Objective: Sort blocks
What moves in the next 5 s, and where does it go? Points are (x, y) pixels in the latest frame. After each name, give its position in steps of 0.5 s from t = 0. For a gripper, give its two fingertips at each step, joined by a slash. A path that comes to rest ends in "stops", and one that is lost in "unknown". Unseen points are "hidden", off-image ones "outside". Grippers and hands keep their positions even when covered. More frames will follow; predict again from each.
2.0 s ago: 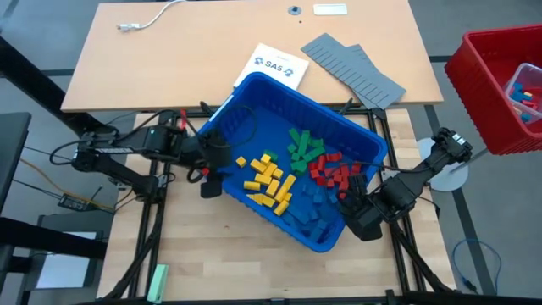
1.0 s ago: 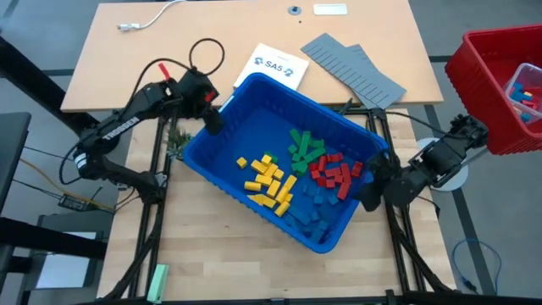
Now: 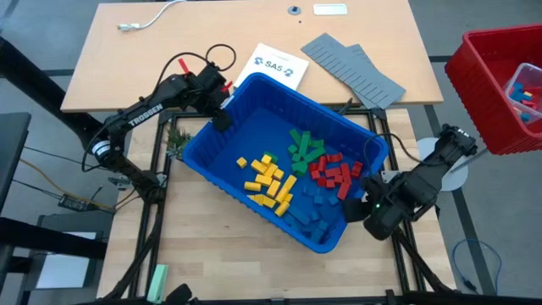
robot's left gripper: (219, 109)/(225, 117) (214, 120)/(221, 128) (210, 137)/(217, 144) (203, 158)/(210, 166) (198, 139)/(206, 148) (200, 121)/(206, 132) (218, 136)/(221, 148) (219, 139)/(223, 150) (220, 139)/(223, 150) (223, 140)/(226, 151) (225, 141)/(229, 152)
robot's right gripper: (352, 211)/(361, 210) (349, 201)/(359, 200) (357, 193)/(365, 190) (362, 191)/(369, 185) (374, 200)/(380, 195) (328, 171)/(332, 160) (304, 169)/(307, 157) (304, 175)/(304, 164) (298, 173)/(298, 162) stops

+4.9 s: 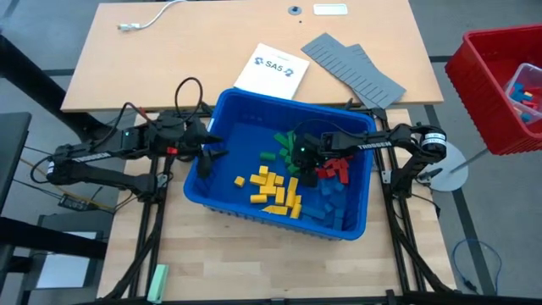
blue plastic bin: (281, 163) (281, 163) (281, 163) (281, 163) (281, 163) (281, 163) (281, 163) (281, 163) (278, 159) (271, 148) (266, 145)
green cube block: (297, 169) (298, 171) (318, 198) (338, 258) hidden hidden hidden hidden hidden (373, 232) (373, 232)
green arch block: hidden hidden (305, 151) (305, 151) (305, 151) (305, 151) (305, 151) (305, 151) (300, 146) (288, 133) (281, 128)
green cylinder block: (268, 157) (267, 161) (266, 165) (267, 159) (267, 159) (266, 163) (267, 162) (267, 159) (263, 155) (252, 149) (246, 140)
small green block: hidden hidden (296, 161) (296, 161) (296, 161) (296, 161) (296, 161) (296, 161) (292, 156) (281, 144) (274, 139)
robot's right gripper: (298, 171)/(298, 164) (299, 165)/(300, 159) (323, 194)/(322, 187) (342, 253)/(342, 246) (371, 262)/(373, 254) (373, 241)/(377, 236) (374, 234)/(380, 228) (371, 247)/(380, 235) (336, 238)/(345, 229) (339, 197)/(350, 190) (348, 211)/(356, 200)

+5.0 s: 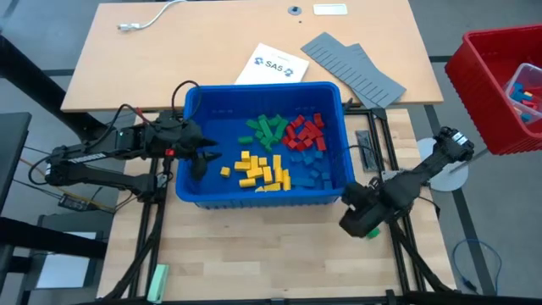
green arch block: (281, 128) (281, 128) hidden hidden hidden hidden hidden (286, 128) (310, 167) (338, 215) (343, 226)
green cylinder block: (246, 140) (246, 137) (246, 145) stops
robot's left gripper: (218, 144)/(222, 155) (225, 135)/(229, 146) (231, 126)/(235, 137) stops
robot's right gripper: (348, 211)/(356, 200) (306, 158)/(312, 148) (269, 134)/(272, 124) (273, 145)/(272, 136) (274, 143)/(274, 135) (276, 144)/(275, 137) (274, 138)/(274, 137) (281, 127)/(281, 126) (313, 159)/(313, 158) (345, 211)/(345, 210) (354, 224)/(354, 223)

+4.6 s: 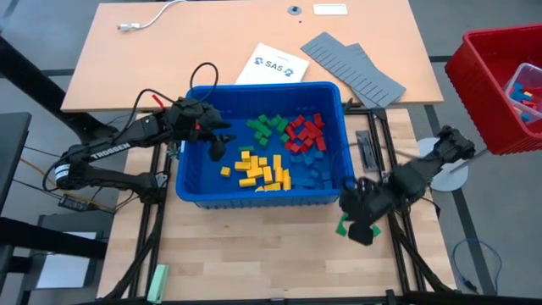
green cylinder block: (246, 149) (246, 148) (246, 147) (246, 147) (246, 151) (246, 149) (246, 146) (246, 145) (247, 142) (247, 134) (249, 148)
robot's left gripper: (232, 126)/(236, 137) (233, 126)/(236, 137) (233, 126)/(236, 137) (233, 126)/(236, 137) (234, 127)/(238, 138) (240, 134)/(244, 144) (244, 141)/(246, 151) (245, 139)/(247, 148) (245, 144)/(246, 152) (245, 138)/(247, 144) (250, 145)/(249, 152)
robot's right gripper: (348, 217)/(348, 216) (354, 224)/(354, 223) (347, 229)/(349, 224) (334, 205)/(339, 193) (292, 141)/(298, 127) (276, 137)/(281, 125) (276, 138)/(280, 125) (275, 138)/(279, 127) (275, 138)/(279, 127) (276, 138)/(280, 127) (261, 155)/(260, 141)

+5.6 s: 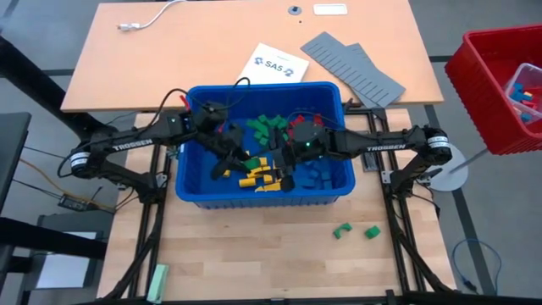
green cylinder block: (252, 164) (253, 162) (254, 160) (285, 164) (315, 202) hidden hidden hidden (357, 211) stops
robot's left gripper: (253, 165)/(250, 172) (254, 166)/(251, 172) (254, 158)/(251, 168) (243, 138)/(244, 150) (241, 137)/(242, 149) (241, 137)/(242, 149) (241, 137)/(242, 149) (241, 137)/(242, 149) (241, 137)/(242, 149) (241, 136)/(242, 148) (239, 130)/(242, 142)
robot's right gripper: (255, 172)/(251, 158) (252, 172)/(249, 161) (254, 165)/(253, 157) (285, 167)/(284, 159) (321, 214)/(321, 207) (329, 226)/(330, 219) (338, 217)/(341, 211) (351, 214)/(356, 209) (356, 216)/(365, 206) (339, 178)/(347, 167) (299, 132)/(306, 120)

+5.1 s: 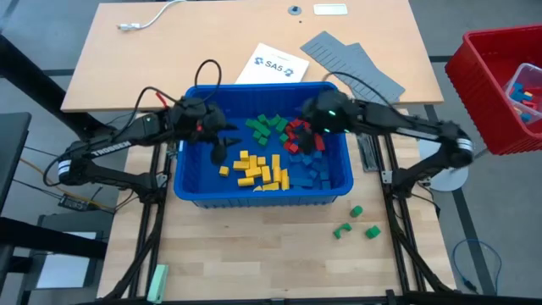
small green block: (284, 137) hidden hidden hidden (293, 124) (316, 148) (340, 194) hidden hidden hidden (351, 236)
robot's right gripper: (290, 129)/(296, 118) (277, 132)/(282, 124) (281, 140)/(287, 133) (281, 140)/(285, 133) (284, 132)/(287, 128) (312, 150)/(314, 145) (341, 202)/(344, 196) (348, 234)/(351, 228) (346, 240)/(350, 235) (353, 244)/(360, 231) (313, 181)/(320, 168)

